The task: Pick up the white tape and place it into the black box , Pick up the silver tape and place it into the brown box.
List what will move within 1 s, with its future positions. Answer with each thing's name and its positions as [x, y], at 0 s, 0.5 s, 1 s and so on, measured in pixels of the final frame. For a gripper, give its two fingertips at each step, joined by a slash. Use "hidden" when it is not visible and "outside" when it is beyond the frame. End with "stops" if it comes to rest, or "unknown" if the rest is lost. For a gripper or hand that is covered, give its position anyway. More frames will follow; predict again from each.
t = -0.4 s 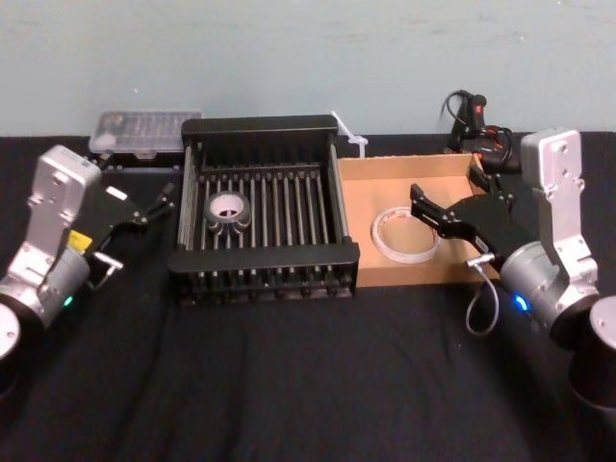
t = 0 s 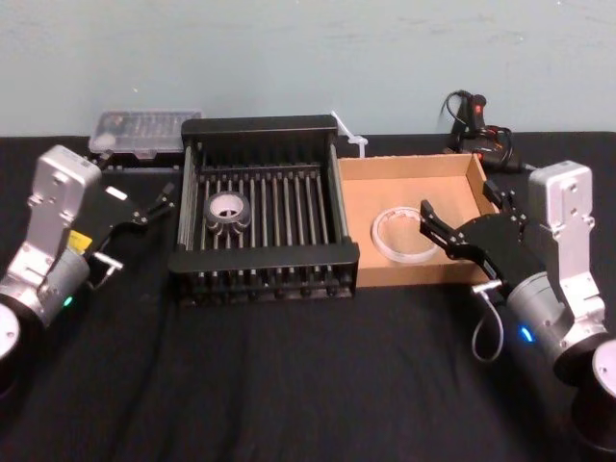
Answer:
robot's right gripper: [425, 202]/[483, 186] [434, 214]/[493, 199] [433, 216]/[491, 201]

